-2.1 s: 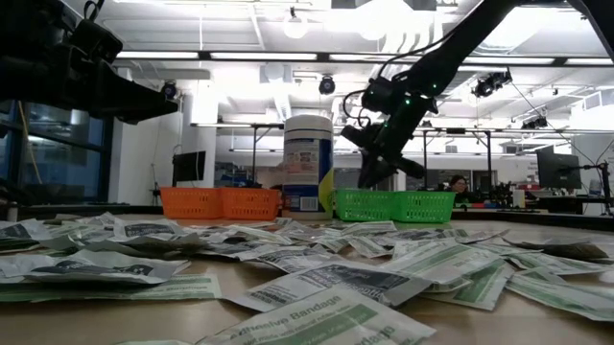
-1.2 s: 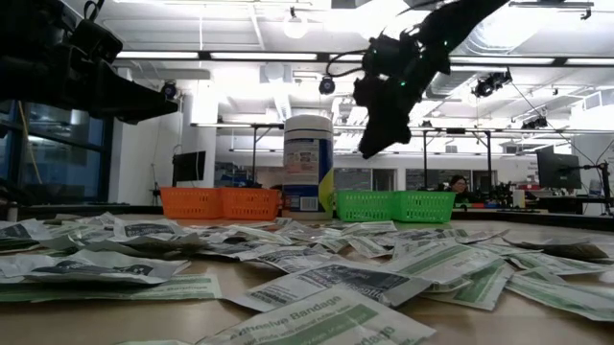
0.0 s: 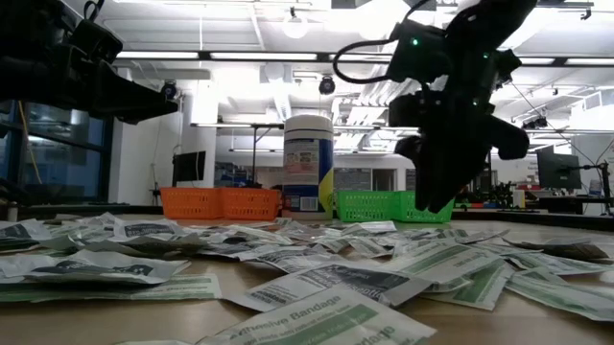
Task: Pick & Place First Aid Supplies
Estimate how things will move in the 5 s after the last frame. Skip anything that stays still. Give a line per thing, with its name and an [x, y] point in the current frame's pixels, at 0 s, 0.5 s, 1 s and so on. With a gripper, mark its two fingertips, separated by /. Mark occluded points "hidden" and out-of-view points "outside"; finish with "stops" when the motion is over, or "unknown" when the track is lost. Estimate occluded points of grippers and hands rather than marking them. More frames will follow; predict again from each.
adhesive bandage packet: [391, 232] [391, 232] [391, 232] [391, 232] [391, 232] [391, 232] [391, 232] [391, 232] [391, 232] [388, 227] [392, 208]
robot's right gripper: [432, 212]/[420, 209] [438, 214]/[419, 207] [431, 227]/[413, 220] [437, 236]/[417, 228] [435, 240]/[424, 236] [433, 239]/[433, 239] [428, 218]/[428, 218] [414, 213]/[402, 209] [418, 233]/[402, 227] [428, 249]/[417, 246] [422, 238]/[421, 238]

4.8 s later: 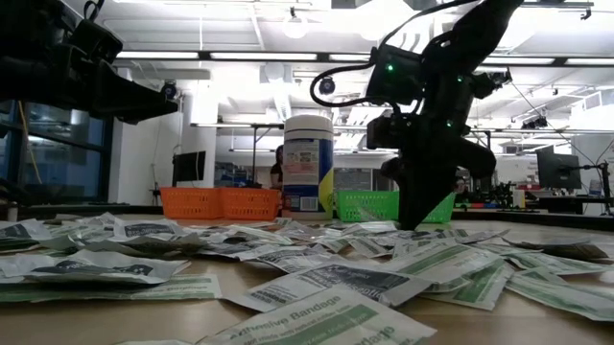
adhesive bandage packet: [383, 220] [406, 190] [418, 134] [416, 142] [407, 179] hidden hidden hidden hidden hidden hidden
robot's right gripper: [423, 248]/[421, 247] [429, 203]/[429, 203] [439, 147]/[439, 147] [436, 155]/[436, 155] [418, 188]/[418, 188] [419, 191]/[423, 193] [410, 185]/[422, 192] [407, 163]/[413, 168] [409, 165]/[418, 175] [397, 205]/[412, 215] [370, 222]/[387, 231]

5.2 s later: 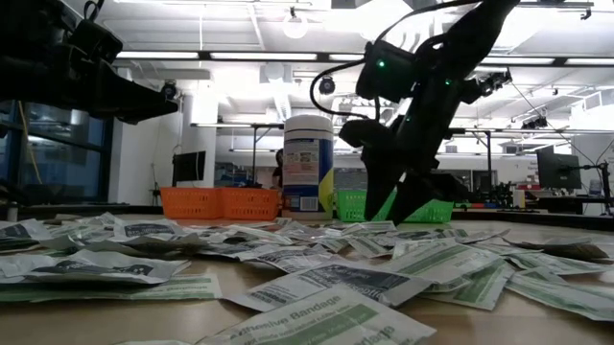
adhesive bandage packet: [369, 228] [369, 228] [368, 228] [367, 223] [376, 200] [386, 179] [405, 176] [423, 173] [425, 193] hidden hidden
robot's right gripper: [366, 221]/[383, 230] [366, 220]/[381, 229] [373, 225]/[376, 227] [367, 215]/[367, 215] [371, 178]/[371, 178] [388, 164]/[388, 164] [409, 152]/[409, 152] [427, 156]/[427, 156] [420, 177]/[420, 177] [414, 186]/[415, 187] [406, 183]/[417, 189]

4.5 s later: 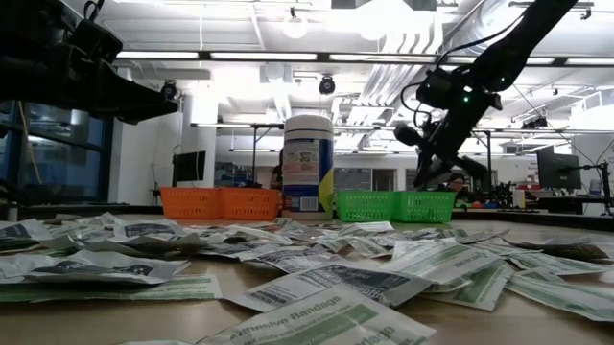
robot's right gripper: [414, 186]/[415, 187] [406, 183]/[417, 189] [388, 166]/[395, 173] [379, 161]/[380, 167] [374, 174]/[371, 176] [360, 201]/[373, 212] [356, 203]/[370, 215] [353, 215]/[367, 227] [343, 216]/[357, 229] [350, 223]/[353, 225] [346, 207]/[346, 207]

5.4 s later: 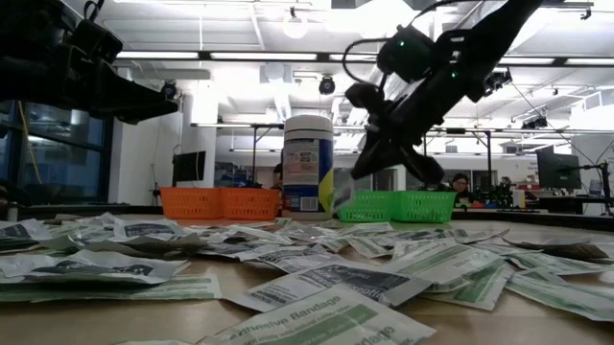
white and blue wipe packet: [342, 194] [332, 159] [321, 123] [307, 88] [299, 58] [299, 34] [294, 25] [293, 24] [294, 23] [294, 24] [287, 40]
robot's left gripper: [174, 98]/[162, 89] [176, 98]/[166, 90] [179, 84]/[173, 71] [201, 72]/[201, 54] [259, 37]/[257, 16] [289, 27]/[287, 5] [291, 12]/outside [296, 9]/outside [295, 0]/outside [295, 1]/[295, 1] [295, 10]/[295, 10]
robot's right gripper: [351, 175]/[351, 175] [343, 143]/[343, 143] [331, 101]/[331, 101] [324, 76]/[324, 76] [316, 38]/[316, 38] [320, 24]/[320, 24] [315, 13]/[315, 13] [314, 12]/[314, 12] [314, 13]/[314, 13] [313, 15]/[313, 15] [325, 13]/[322, 30]

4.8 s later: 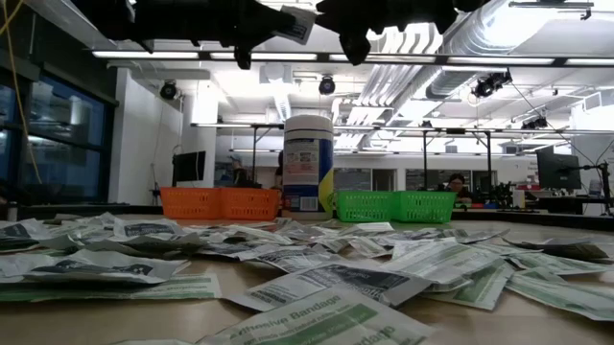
white and blue wipe packet: [296, 25] [275, 62] [255, 99] [244, 135] [248, 164] [246, 177] hidden hidden hidden hidden hidden
robot's left gripper: [295, 3]/[295, 3] [288, 35]/[288, 35] [255, 83]/[255, 83] [240, 128]/[240, 128] [253, 148]/[253, 148] [250, 165]/[251, 165] [253, 164]/[262, 154] [280, 139]/[281, 130] [292, 127]/[288, 122] [279, 124]/[274, 120] [274, 103]/[269, 99]
robot's right gripper: [317, 8]/[314, 18] [344, 34]/[346, 49] [357, 53]/[361, 65] [358, 56]/[362, 67] [358, 57]/[362, 68] [357, 57]/[362, 68] [361, 62]/[366, 73] [373, 108]/[382, 126] [365, 141]/[378, 162] [338, 185]/[356, 206] [318, 197]/[337, 218]

